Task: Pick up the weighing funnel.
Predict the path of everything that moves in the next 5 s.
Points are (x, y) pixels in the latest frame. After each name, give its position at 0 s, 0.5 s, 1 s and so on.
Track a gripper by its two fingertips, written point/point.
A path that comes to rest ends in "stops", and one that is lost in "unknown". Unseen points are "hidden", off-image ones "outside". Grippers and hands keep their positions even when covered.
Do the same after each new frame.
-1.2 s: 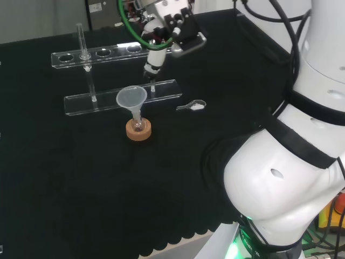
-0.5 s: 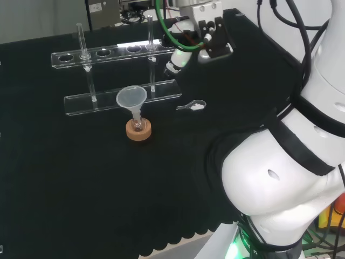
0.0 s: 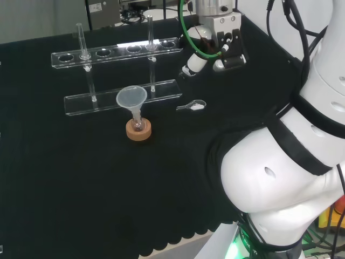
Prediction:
robot gripper: (183, 77)/(182, 54) (192, 87)/(190, 65) (195, 95)/(193, 74) (198, 102)/(195, 83) (201, 110)/(198, 92) (200, 112)/(197, 94) (198, 114)/(196, 97) (197, 115)/(195, 98) (197, 116)/(194, 100) stops

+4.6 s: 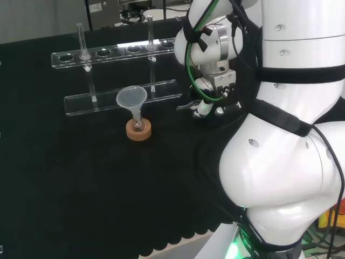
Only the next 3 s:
small glass weighing funnel with white powder: (192, 106) (192, 106) (193, 105) (194, 102) (195, 101) stops
robot gripper: (196, 117)/(194, 101) (196, 117)/(195, 102) (196, 115)/(195, 101) (197, 111)/(196, 97) (199, 109)/(197, 96) (201, 108)/(199, 95) (202, 107)/(199, 94)

